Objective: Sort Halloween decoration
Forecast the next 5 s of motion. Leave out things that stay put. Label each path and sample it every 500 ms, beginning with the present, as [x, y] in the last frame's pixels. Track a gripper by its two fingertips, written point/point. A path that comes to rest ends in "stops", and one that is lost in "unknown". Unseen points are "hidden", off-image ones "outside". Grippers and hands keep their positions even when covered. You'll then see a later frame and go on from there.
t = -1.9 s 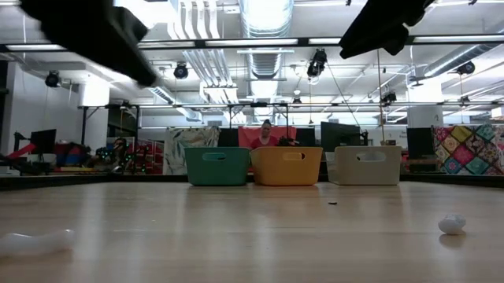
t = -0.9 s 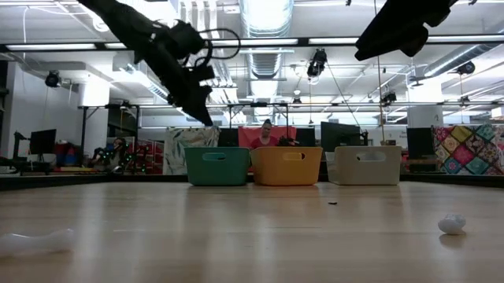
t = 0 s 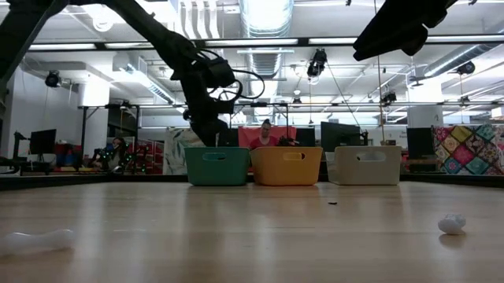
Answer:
white plastic bone: [452, 224] [452, 224] [452, 224] [452, 224] [452, 224] [452, 224] [452, 224] [445, 220] [434, 215] hidden hidden
robot's left gripper: [212, 150]/[213, 150] [217, 138]/[220, 140] [234, 98]/[236, 97] [215, 70]/[216, 65] [191, 37]/[191, 29] [165, 18]/[161, 6] [169, 19]/[166, 8] [169, 19]/[166, 8] [168, 29]/[166, 20] [164, 57]/[163, 50] [157, 71]/[155, 67]
robot's right gripper: [356, 50]/[356, 58] [357, 50]/[357, 58] [370, 71]/[367, 84] [416, 126]/[398, 132] [467, 178]/[429, 173] [485, 240]/[439, 225] [486, 254]/[441, 237] [473, 251]/[470, 250] [386, 158]/[385, 158] [251, 103]/[251, 103] [220, 96]/[220, 96]

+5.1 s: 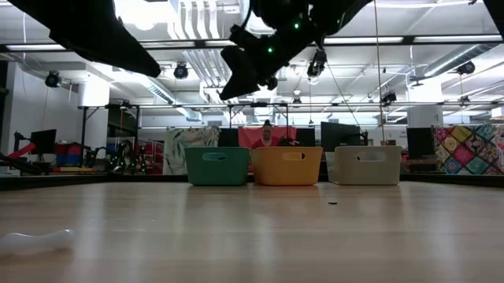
robot's left gripper: [157, 71]/[157, 68] [150, 56]/[150, 54] [142, 65]/[143, 64] [141, 69]/[142, 68] [141, 69]/[142, 68] [141, 69]/[142, 68] [143, 64]/[143, 59] [148, 57]/[148, 50] [141, 81]/[137, 73] [19, 125]/outside [50, 151]/outside
robot's right gripper: [222, 96]/[223, 96] [223, 106]/[223, 106] [228, 139]/[228, 139] [234, 157]/[234, 157] [227, 151]/[227, 151] [224, 147]/[230, 148] [225, 99]/[229, 101] [275, 29]/[273, 38] outside/[366, 16] outside outside/[407, 14]

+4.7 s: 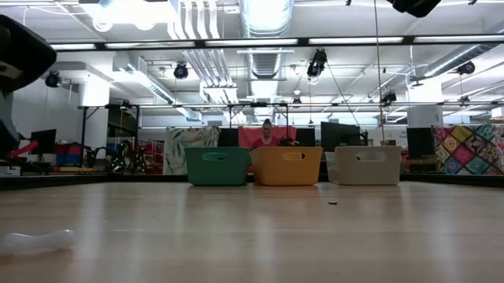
white plastic bone: [35, 244] [35, 244] [36, 244] [32, 242] [10, 240] hidden hidden hidden hidden hidden hidden
robot's left gripper: [1, 140]/outside [74, 160]/[17, 166] [79, 218]/[33, 243] [53, 268]/outside [30, 200]/[29, 201] [97, 117]/[97, 117] [199, 81]/[199, 81] [217, 92]/[217, 92] [223, 116]/[223, 116] [223, 110]/[223, 110] [224, 116]/[224, 116]
robot's right gripper: outside/[405, 3] outside/[407, 15] outside/[408, 16] outside/[408, 17] [429, 18]/[414, 35] [433, 56]/[420, 66] [370, 53]/[365, 56] [360, 49]/[357, 51] [355, 47]/[353, 49] [337, 61]/[337, 62] [336, 64]/[336, 64]

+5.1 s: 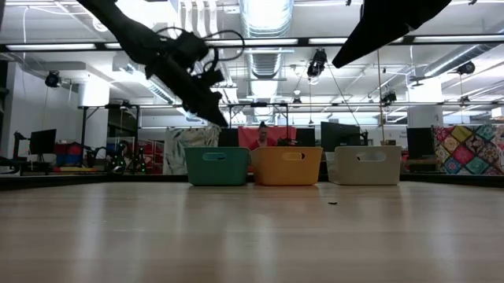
robot's left gripper: [226, 124]/[226, 124] [227, 142]/[228, 142] [225, 149]/[227, 150] [226, 121]/[226, 119] [182, 80]/[180, 76] [152, 73]/[149, 68] [141, 74]/[137, 70] [130, 76]/[125, 71] [129, 70]/[124, 65] [129, 73]/[124, 68] [130, 76]/[125, 71]
robot's right gripper: [336, 65]/[336, 65] [338, 67]/[338, 67] [339, 70]/[339, 70] [319, 63]/[318, 63] [304, 73]/[303, 73] [321, 63]/[320, 65] [352, 54]/[351, 56] [377, 58]/[376, 60] [389, 67]/[388, 69] [389, 100]/[389, 101] [389, 102]/[389, 102]

